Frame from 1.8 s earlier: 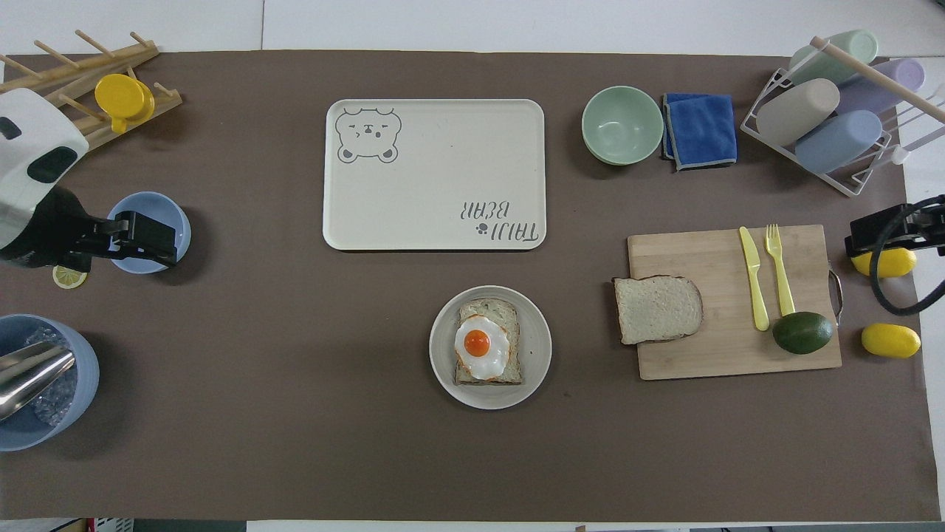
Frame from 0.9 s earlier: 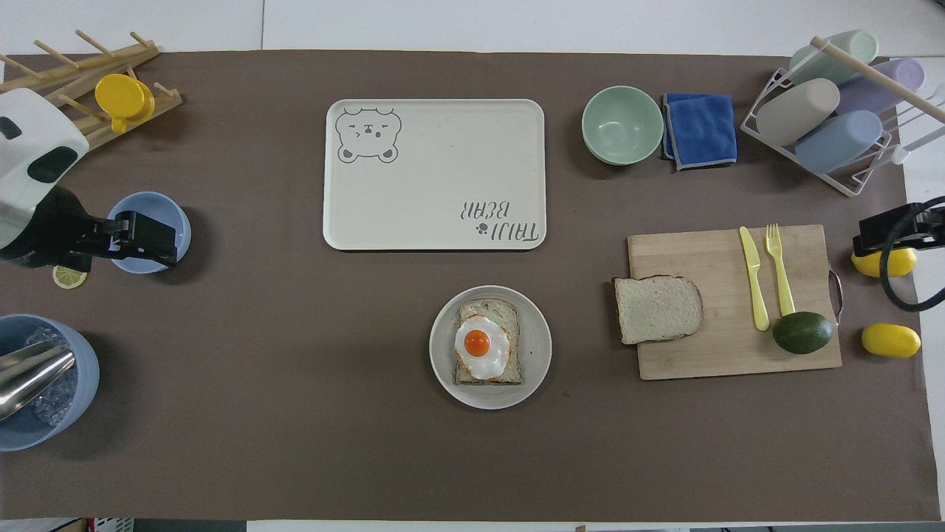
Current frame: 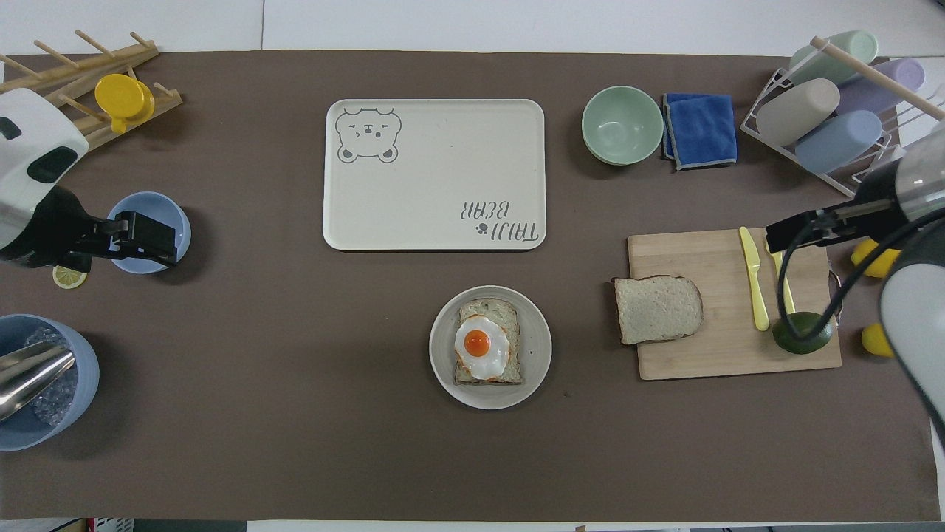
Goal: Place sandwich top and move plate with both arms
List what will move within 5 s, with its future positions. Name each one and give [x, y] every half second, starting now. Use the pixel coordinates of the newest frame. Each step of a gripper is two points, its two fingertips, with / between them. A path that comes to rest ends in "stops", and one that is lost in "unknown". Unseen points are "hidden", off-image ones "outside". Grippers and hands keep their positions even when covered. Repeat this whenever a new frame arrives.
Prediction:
plain bread slice: [657, 309] hidden [657, 309] [657, 309] [659, 307] [617, 296] [518, 331] [494, 344] stops
robot's left gripper: [168, 254]/[86, 260] [168, 254]/[86, 260] [168, 254]/[86, 260] [168, 254]/[86, 260] [168, 254]/[86, 260] [168, 254]/[86, 260] [168, 254]/[86, 261] [163, 255]/[81, 262] [152, 254]/[71, 263] [152, 255]/[71, 265] [246, 282]/[177, 296]
robot's right gripper: [762, 243]/[687, 259] [646, 269]/[590, 281] [650, 289]/[599, 302] [659, 293]/[611, 311] [643, 303]/[628, 309] [598, 286]/[593, 288] [509, 325]/[505, 328] [469, 349]/[465, 351] [466, 347]/[454, 350] [520, 296]/[462, 307] [700, 251]/[627, 259]

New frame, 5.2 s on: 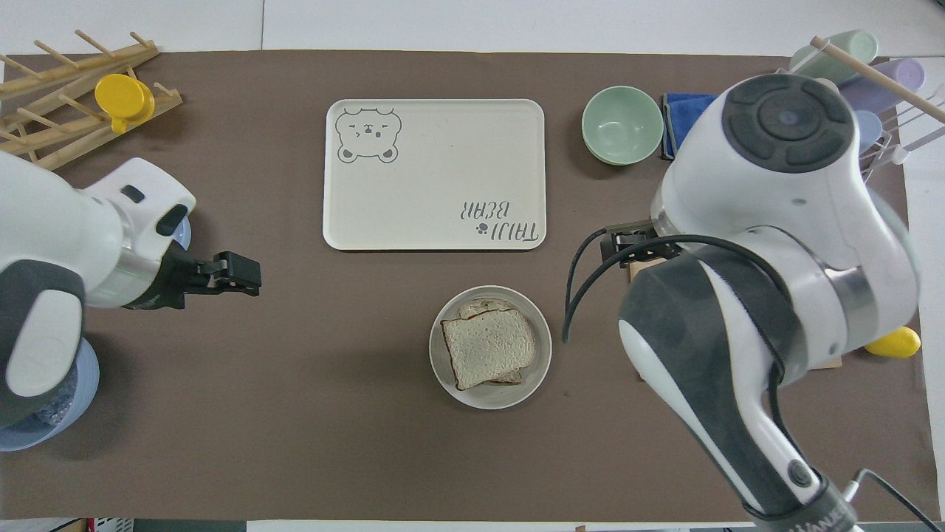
plain bread slice: [489, 347] [489, 347] [489, 347] [489, 347] [489, 347] [488, 347] [483, 338] [465, 290] [431, 170] [418, 151] [422, 155]
round pale plate: [490, 347] [490, 347] [490, 347] [490, 347] [490, 347] [488, 347] [483, 339] [465, 294] [431, 179] [417, 158] [420, 162]
bread slice with fried egg: [487, 343] [487, 343] [487, 343] [487, 343] [487, 343] [486, 343] [481, 335] [464, 290] [428, 177] [414, 157] [417, 161]
robot's left gripper: [312, 309]/[248, 318] [417, 352]/[363, 358] [442, 354]/[394, 363] [445, 355]/[406, 365] [446, 358]/[417, 366] [439, 360]/[429, 363] [434, 356]/[432, 356] [395, 283]/[393, 284] [374, 195]/[373, 196] [363, 172]/[362, 172] [368, 176]/[366, 177]
robot's right gripper: [756, 249]/[679, 257] [857, 256]/[776, 262] [869, 252]/[787, 257] [895, 253]/[813, 260] [919, 240]/[836, 244] [935, 238]/[851, 239] stops

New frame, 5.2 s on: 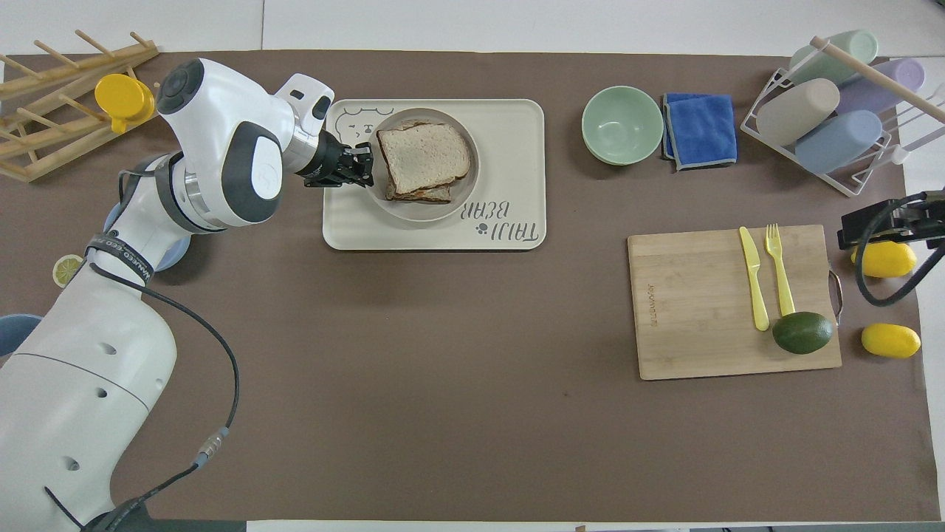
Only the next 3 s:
robot's left gripper: [368, 177]/[366, 177] [376, 167]/[346, 179] [297, 130]/[244, 147] [169, 149]/[98, 166] [145, 222]/[66, 237] [159, 261]/[81, 274] [163, 262]/[85, 275]

